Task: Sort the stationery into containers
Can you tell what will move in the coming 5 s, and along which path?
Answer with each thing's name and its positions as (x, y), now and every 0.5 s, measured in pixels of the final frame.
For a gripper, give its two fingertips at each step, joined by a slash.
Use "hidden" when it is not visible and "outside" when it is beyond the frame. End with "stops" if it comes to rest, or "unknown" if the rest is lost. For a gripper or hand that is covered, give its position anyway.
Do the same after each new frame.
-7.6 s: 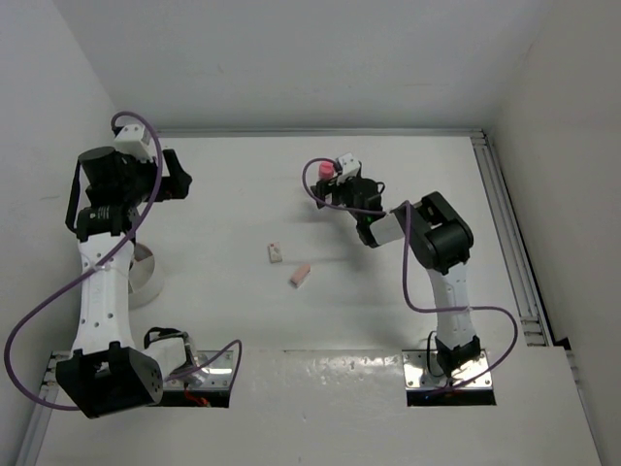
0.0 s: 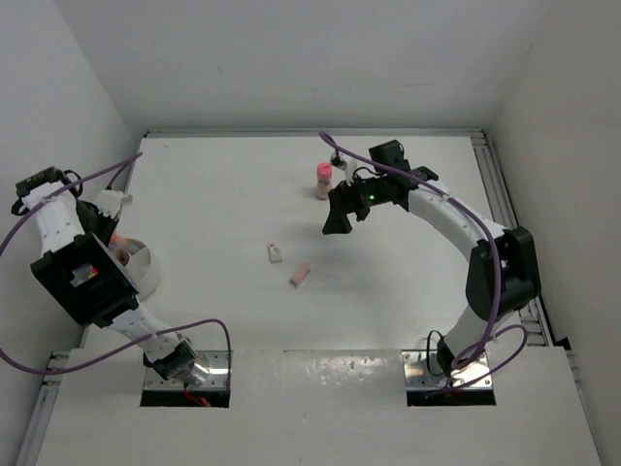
left gripper: (105, 247)/(113, 239) (103, 247)/(111, 240) (102, 248)/(110, 240) (100, 248)/(108, 241) (98, 249)/(107, 242) (97, 249)/(105, 243) (95, 250)/(104, 244) (94, 250)/(103, 244) (92, 251)/(101, 245) stops

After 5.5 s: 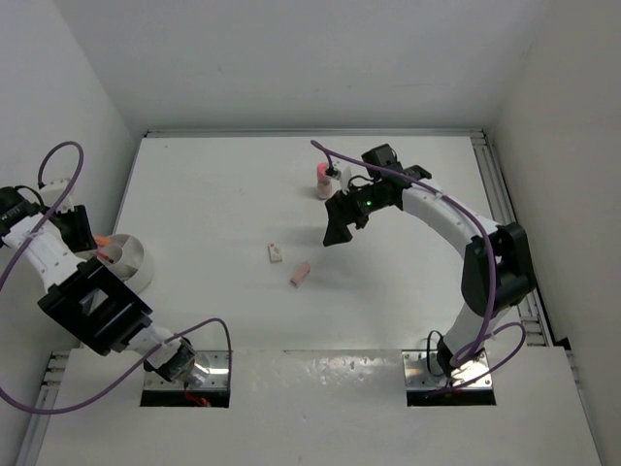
left gripper: (87, 252)/(97, 248) (88, 254)/(98, 247) (89, 255)/(100, 246) (90, 256)/(101, 246) (91, 258)/(102, 245) (92, 257)/(103, 243) (93, 255)/(103, 240) (93, 252)/(104, 238) (94, 244)/(103, 229) (96, 208)/(103, 188) (113, 193)/(122, 176)
right gripper: (324, 246)/(350, 240) (325, 247)/(351, 241) (326, 248)/(353, 242) (327, 250)/(354, 243) (329, 251)/(355, 244) (329, 243)/(354, 239) (330, 231)/(353, 231) (330, 218)/(352, 222) (329, 206)/(349, 214) (321, 190)/(337, 202) (317, 185)/(332, 198)

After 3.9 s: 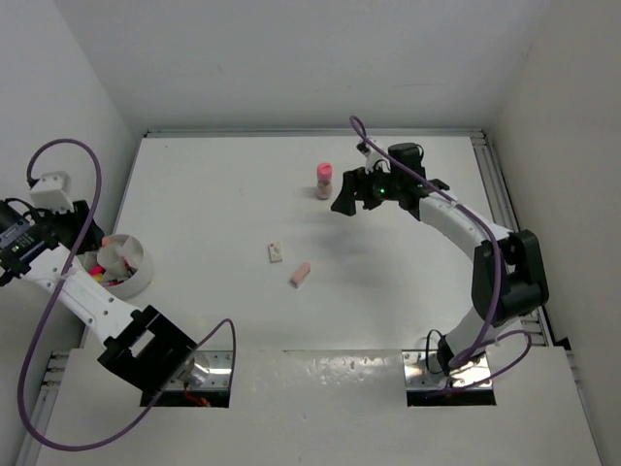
clear tube with pink cap: (324, 181) (324, 181) (325, 178) (310, 187) (285, 214) (272, 228) (268, 225) (264, 228) (262, 230) (235, 221) (153, 215)
left gripper: (94, 250)/(104, 236) (93, 211)/(101, 190) (110, 196)/(119, 178) (150, 193)/(164, 180) (200, 203)/(219, 194) (226, 214)/(245, 208) (238, 218)/(256, 212) (242, 218)/(258, 210) (246, 218)/(256, 212) (220, 211)/(229, 205) (142, 203)/(152, 197)
right gripper: (331, 209)/(351, 216) (321, 191)/(338, 203) (317, 186)/(333, 199) (302, 194)/(320, 207) (281, 224)/(302, 233) (271, 240)/(293, 247) (264, 236)/(286, 243) (261, 237)/(282, 244) (259, 240)/(281, 246) (260, 234)/(282, 241) (275, 226)/(297, 234)

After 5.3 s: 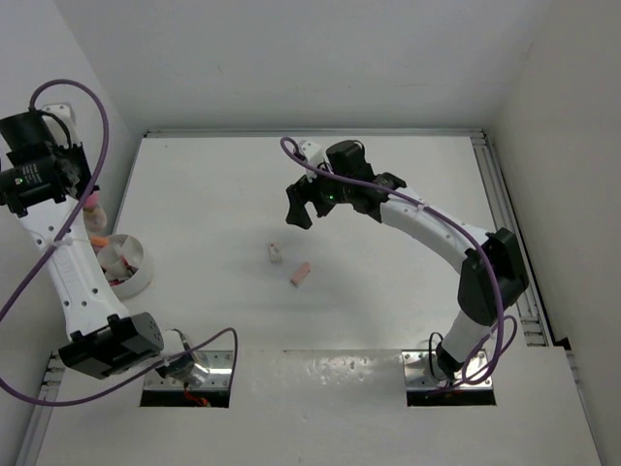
clear tube with pink cap: (93, 212) (91, 233) (104, 242) (105, 244) (112, 253) (115, 259) stops
left gripper: (86, 198)/(96, 192) (78, 216)/(89, 208) (88, 224)/(99, 216) (89, 228)/(102, 221) (95, 236)/(110, 228) (98, 229)/(123, 218) (199, 209)/(219, 203) (259, 232)/(284, 239) (266, 240)/(299, 248) (263, 244)/(297, 251) (260, 243)/(296, 250)
right gripper: (287, 221)/(309, 229) (288, 223)/(309, 230) (288, 224)/(310, 231) (290, 227)/(312, 233) (297, 235)/(319, 238) (305, 241)/(326, 240) (311, 238)/(331, 237) (342, 232)/(364, 232) (348, 229)/(372, 228) (346, 231)/(371, 230) (345, 235)/(370, 232)

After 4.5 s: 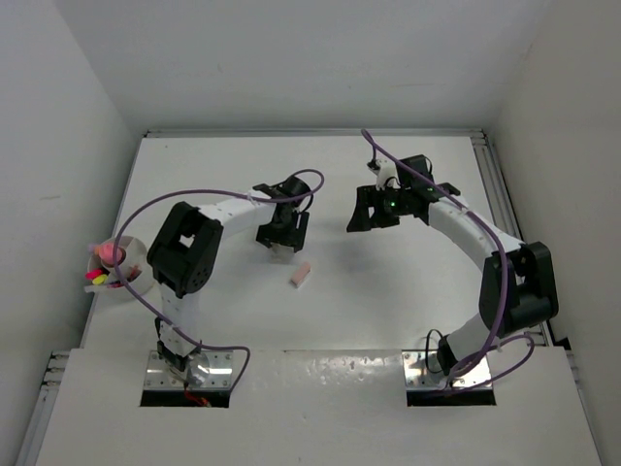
small white eraser: (275, 252) (275, 252) (275, 252) (276, 252) (233, 238) (154, 215) (129, 233) (134, 247) (135, 253) (140, 261) (140, 261)
left gripper: (263, 244)/(297, 251) (260, 243)/(296, 250) (262, 246)/(293, 252) (267, 253)/(287, 257) (226, 239)/(241, 240) (148, 216)/(163, 213) (124, 230)/(139, 228) (128, 245)/(143, 244) (125, 248)/(142, 247) (135, 226)/(158, 225) (164, 214)/(185, 210)
right gripper: (346, 231)/(371, 230) (345, 235)/(370, 232) (343, 232)/(368, 230) (343, 230)/(368, 227) (339, 227)/(363, 223) (330, 221)/(354, 217) (324, 216)/(347, 211) (324, 218)/(348, 213) (329, 229)/(351, 223) (331, 247)/(354, 241) (326, 274)/(349, 267)

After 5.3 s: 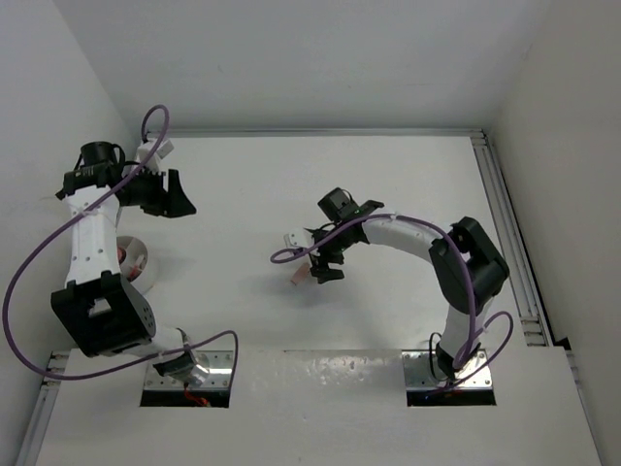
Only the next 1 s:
pink eraser: (300, 275) (282, 257) (265, 240)
left gripper: (175, 217)/(196, 212) (181, 219)/(202, 212) (188, 221)/(208, 213)
right gripper: (318, 282)/(343, 277) (291, 260)/(306, 261) (263, 237)/(270, 245)

